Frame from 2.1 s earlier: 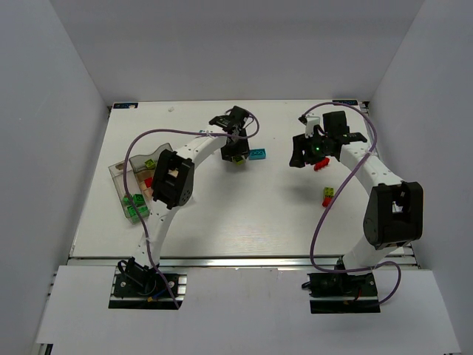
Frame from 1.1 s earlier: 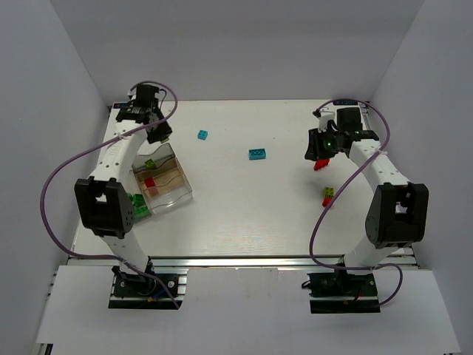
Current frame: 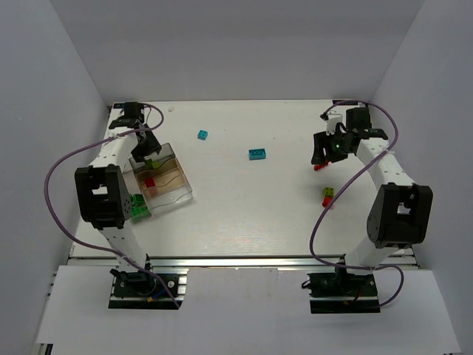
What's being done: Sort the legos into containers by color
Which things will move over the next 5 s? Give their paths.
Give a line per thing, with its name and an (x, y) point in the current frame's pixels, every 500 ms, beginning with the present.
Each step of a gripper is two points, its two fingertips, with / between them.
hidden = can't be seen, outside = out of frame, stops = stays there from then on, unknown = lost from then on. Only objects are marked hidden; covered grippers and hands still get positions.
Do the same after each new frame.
lime green lego brick: (329, 192) (329, 192) (329, 192) hidden (270, 162) (186, 148) (157, 143) (154, 152) hidden (166, 155) hidden
robot's left gripper: (145, 160)/(156, 153) (159, 157)/(174, 146) (160, 165)/(174, 153) (158, 166)/(172, 154) (148, 159)/(164, 149) (136, 164)/(152, 152) (136, 175)/(152, 161) (138, 181)/(154, 167) (142, 178)/(158, 165) (172, 157)/(172, 157) (233, 167)/(246, 162)
robot's right gripper: (313, 162)/(325, 159) (326, 182)/(340, 181) (323, 191)/(337, 192) (324, 195)/(332, 195) (264, 154)/(268, 149) (183, 154)/(186, 148) (150, 152)/(155, 146) (153, 153)/(158, 147) (152, 152)/(160, 143) (212, 114)/(212, 114) (293, 157)/(307, 154)

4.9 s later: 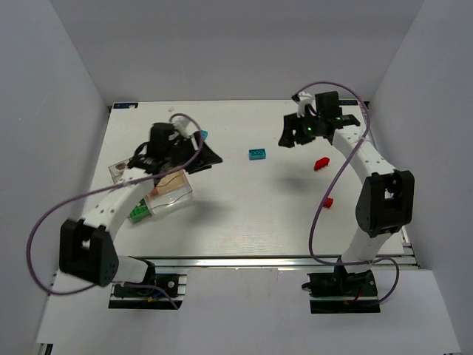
long red lego piece: (321, 163) (321, 163) (321, 163) (307, 155) (276, 137) hidden (160, 160) hidden hidden (164, 181) (164, 181)
robot's left gripper: (212, 165)/(222, 160) (265, 173)/(280, 174) (262, 174)/(278, 176) (257, 172)/(274, 174) (220, 167)/(238, 167) (191, 164)/(210, 160) (180, 167)/(198, 162) (201, 164)/(208, 163) (251, 176)/(260, 176) (298, 179)/(314, 179) (321, 192)/(335, 199)
robot's right gripper: (279, 143)/(291, 139) (322, 161)/(334, 164) (318, 155)/(336, 165) (316, 163)/(320, 166) (267, 141)/(270, 140) (189, 166)/(190, 162) (164, 165)/(166, 160) (173, 160)/(173, 160) (292, 117)/(301, 117) (322, 139)/(336, 141) (339, 126)/(351, 130)

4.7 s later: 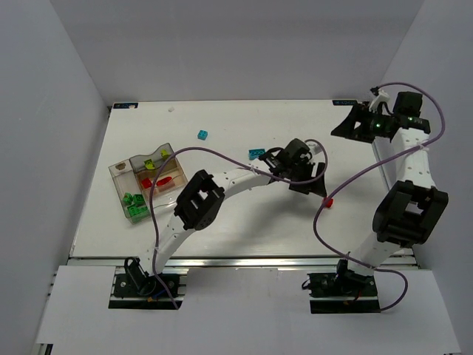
small red lego brick: (327, 202) (327, 202) hidden hidden hidden hidden hidden hidden (176, 174) stops
robot's left gripper: (309, 192)/(325, 194) (319, 190)/(332, 200) (322, 190)/(333, 205) (325, 194)/(332, 210) (323, 197)/(326, 202) (260, 155)/(266, 158) (177, 177)/(183, 175) (161, 179)/(167, 177) (154, 176)/(168, 171) (155, 167)/(175, 159) (152, 176)/(171, 166)
robot's right gripper: (332, 133)/(345, 136) (339, 128)/(351, 132) (344, 127)/(355, 132) (344, 127)/(356, 131) (345, 129)/(355, 133) (334, 153)/(334, 153) (298, 164)/(300, 163) (285, 169)/(290, 166) (271, 157)/(284, 149) (261, 160)/(266, 144) (257, 161)/(256, 155)

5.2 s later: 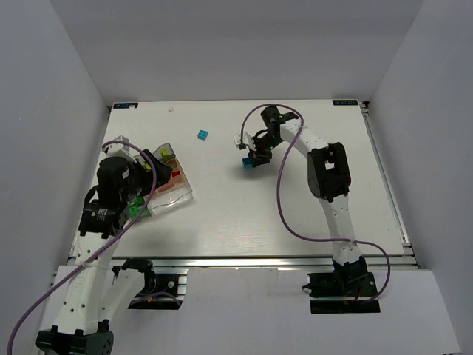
long teal lego brick: (251, 162) (199, 174) (178, 186) (168, 194) stops
robot's left gripper: (151, 178)/(170, 168) (145, 175)/(164, 165) (139, 177)/(158, 167) (139, 179)/(158, 168) (140, 179)/(158, 168) (159, 172)/(172, 164) (177, 137)/(194, 132) (195, 135)/(213, 134) (197, 133)/(213, 135) (202, 140)/(210, 140) (178, 157)/(187, 152)
robot's right gripper: (253, 166)/(251, 159) (204, 178)/(202, 170) (177, 188)/(175, 181) (171, 178)/(171, 173) (191, 128)/(200, 120) (213, 132)/(213, 132) (266, 128)/(271, 124) (272, 153)/(277, 149) (273, 156)/(278, 153) (277, 162)/(282, 158) (282, 171)/(282, 171)

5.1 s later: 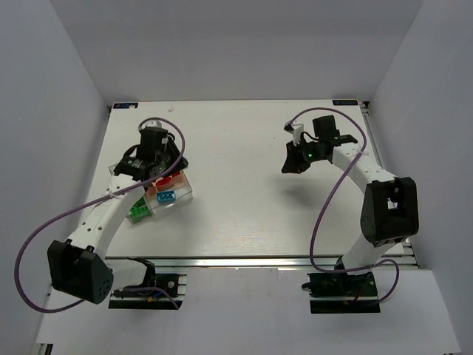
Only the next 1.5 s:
small teal lego brick: hidden (183, 184) (182, 192) (182, 194)
robot's left gripper: (178, 167)/(186, 162) (177, 184)/(185, 179) (169, 182)/(188, 173) (176, 155)/(197, 152)
robot's right gripper: (282, 171)/(282, 171) (283, 171)/(283, 171) (279, 177)/(291, 167) (284, 155)/(300, 148)

